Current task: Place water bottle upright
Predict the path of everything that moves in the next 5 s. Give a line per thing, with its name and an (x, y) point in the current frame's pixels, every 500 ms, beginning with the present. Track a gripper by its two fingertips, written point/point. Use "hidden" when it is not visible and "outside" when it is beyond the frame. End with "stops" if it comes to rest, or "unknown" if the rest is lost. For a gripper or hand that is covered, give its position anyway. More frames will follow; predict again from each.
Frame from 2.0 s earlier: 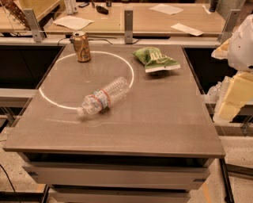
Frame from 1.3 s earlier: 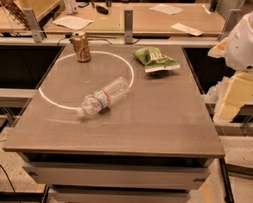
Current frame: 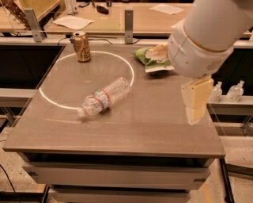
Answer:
robot gripper with yellow fingers: (146, 56)/(192, 123) (136, 51)/(185, 116) (126, 48)/(175, 107) (117, 46)/(165, 97) (109, 44)/(155, 87) (104, 50)/(146, 88) (100, 56)/(138, 89) (96, 65)/(135, 95) (92, 69)/(131, 97) (93, 75)/(130, 101) (95, 82)/(128, 106)

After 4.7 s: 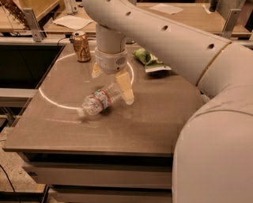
clear plastic water bottle: (105, 97) (105, 97) (106, 98) (107, 99) (108, 99) (118, 81) (131, 67) (142, 57) (142, 50) (140, 44) (137, 38)
robot gripper with yellow fingers: (94, 77)/(130, 103) (96, 85)/(127, 108) (99, 89)/(124, 109) (102, 90)/(121, 107) (104, 90)/(120, 107) (117, 69)/(129, 91) (130, 57)/(138, 80) (140, 49)/(143, 74) (140, 45)/(139, 69) (139, 42)/(133, 65) (137, 38)/(129, 60)

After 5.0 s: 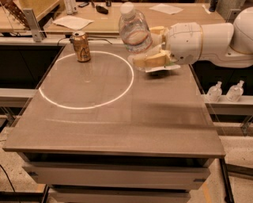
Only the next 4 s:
clear plastic water bottle: (137, 38) (138, 47) (139, 60) (139, 74) (140, 84) (141, 91) (142, 92) (143, 92) (145, 91)
robot gripper with yellow fingers: (137, 38)/(129, 60) (136, 50)/(127, 67) (136, 63)/(127, 77) (137, 77)/(128, 90) (137, 86)/(129, 100) (138, 92)/(130, 106) (139, 93)/(130, 107) (141, 91)/(131, 112) (144, 85)/(132, 123)

